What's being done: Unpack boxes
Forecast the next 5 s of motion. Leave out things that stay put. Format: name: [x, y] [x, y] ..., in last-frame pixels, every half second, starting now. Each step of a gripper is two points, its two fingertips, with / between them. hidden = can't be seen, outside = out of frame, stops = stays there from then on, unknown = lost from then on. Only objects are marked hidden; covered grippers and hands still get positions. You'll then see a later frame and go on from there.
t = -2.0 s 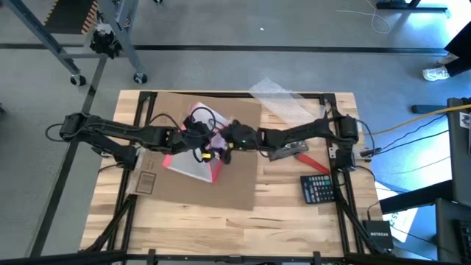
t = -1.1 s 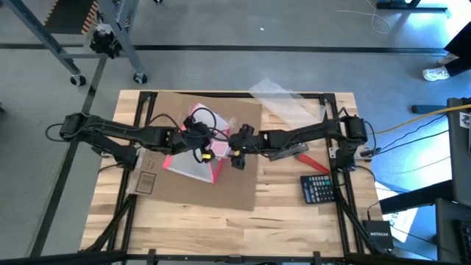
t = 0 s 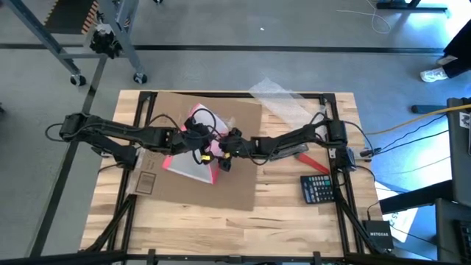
dark item in clear packaging: [288, 150] [288, 150] [288, 150] [288, 150] [287, 150] [286, 149] [283, 147] [267, 152] [231, 154] [222, 153] [220, 151]
robot's right gripper: [213, 155]/[220, 140] [237, 160]/[240, 142] [279, 156]/[282, 140] [287, 161]/[287, 145] [287, 159]/[287, 146] [285, 154]/[286, 149] [280, 150]/[281, 146] [268, 150]/[268, 150] [232, 154]/[232, 154] [210, 137]/[211, 137] [216, 144]/[219, 137]

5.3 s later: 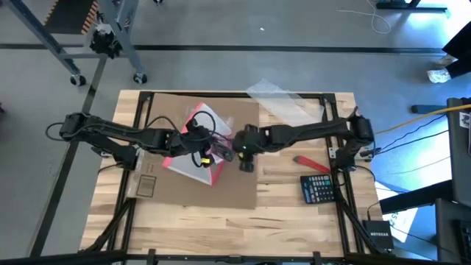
robot's right gripper: [236, 155]/[237, 147] [226, 158]/[228, 155] [231, 152]/[232, 152] [269, 151]/[269, 151] [288, 150]/[290, 148] [284, 145]/[292, 137] [281, 151]/[288, 144] [278, 167]/[286, 159] [296, 182]/[306, 175] [298, 189]/[309, 184] [302, 188]/[307, 185]

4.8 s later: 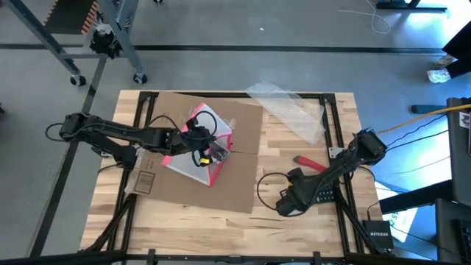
black calculator: [317, 189] [313, 184] [265, 171] [230, 159] [218, 154] stops
robot's right gripper: [299, 189]/[309, 186] [300, 183]/[301, 183] [255, 182]/[255, 181] [225, 173]/[225, 172] [212, 156]/[212, 152] [221, 156]/[222, 143] [238, 158]/[241, 149] [232, 152]/[235, 144] [231, 149]/[234, 140] [229, 145]/[233, 137] [232, 136]/[232, 135]

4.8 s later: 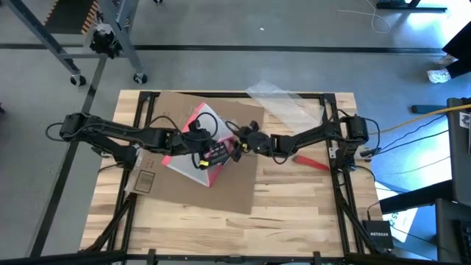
mesh zipper pouch with pink trim: [199, 144] [202, 145] [205, 147] [204, 147] [204, 148] [217, 158] [218, 158] [215, 158] [215, 158] [213, 156] [210, 153]
black calculator: [215, 155] [214, 157] [215, 161] [217, 161] [219, 161] [216, 172] [215, 172] [215, 172] [218, 172] [217, 165] [217, 158]
flat brown cardboard sheet: [198, 152] [199, 152] [200, 153] [200, 154] [199, 155] [210, 160] [210, 160] [209, 161] [208, 160] [205, 158] [202, 156]
robot's left gripper: [218, 144]/[218, 144] [206, 152]/[207, 158] [194, 177]/[193, 184] [198, 181]/[197, 187] [203, 188]/[202, 191] [186, 179]/[186, 179] [184, 177]/[184, 178] [190, 182]/[190, 182] [193, 183]/[193, 183] stops
robot's right gripper: [227, 137]/[231, 131] [236, 140]/[236, 140] [239, 150]/[239, 150] [239, 151]/[239, 151] [238, 153]/[238, 153] [240, 179]/[240, 179] [237, 185]/[238, 183] [240, 204]/[241, 197] [221, 203]/[222, 199] [217, 174]/[217, 173] [219, 183]/[219, 183]

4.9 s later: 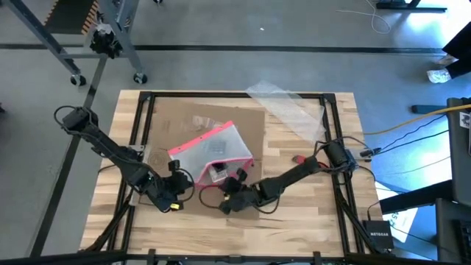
mesh zipper pouch with pink trim: [211, 154] [207, 151] [205, 150] [204, 149] [204, 149] [203, 149] [203, 149] [204, 150] stops
pink sticky note pad: [218, 172] [217, 166] [213, 164] [208, 162] [209, 162] [210, 161] [211, 161] [213, 163] [215, 163] hidden hidden
dark item in clear packaging: [216, 164] [212, 158] [210, 157] [207, 155] [207, 155] [208, 155] [208, 155] [210, 156] [212, 157] hidden hidden
black calculator: [217, 160] [216, 152] [214, 150] [213, 150] [214, 150] [214, 150] [213, 149] [215, 150] [216, 150] hidden hidden
robot's left gripper: [194, 185]/[194, 185] [194, 185]/[194, 185] [183, 183]/[183, 183] [180, 172]/[180, 172] [183, 174]/[183, 174] [183, 175]/[183, 175] [184, 176]/[184, 176] [188, 175]/[190, 179] [213, 177]/[215, 181] [236, 168]/[238, 172] [241, 157]/[244, 161]
robot's right gripper: [217, 186]/[217, 186] [218, 163]/[218, 163] [236, 182]/[236, 182] [262, 154]/[262, 153] [250, 146]/[250, 142] [241, 147]/[240, 142] [237, 151]/[236, 147] [239, 149]/[239, 149] [239, 149]/[239, 149] [238, 153]/[238, 153] [237, 155]/[237, 155]

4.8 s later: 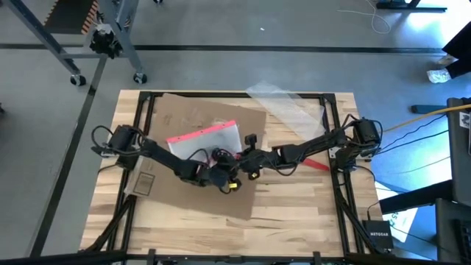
robot's left gripper: [241, 160]/[243, 164] [243, 156]/[243, 157] [239, 160]/[239, 160] [238, 163]/[238, 163] [241, 159]/[241, 159] [222, 160]/[222, 160] [220, 166]/[220, 166] [231, 186]/[232, 190] [223, 195]/[224, 200] [213, 162]/[216, 165] [221, 189]/[222, 194]

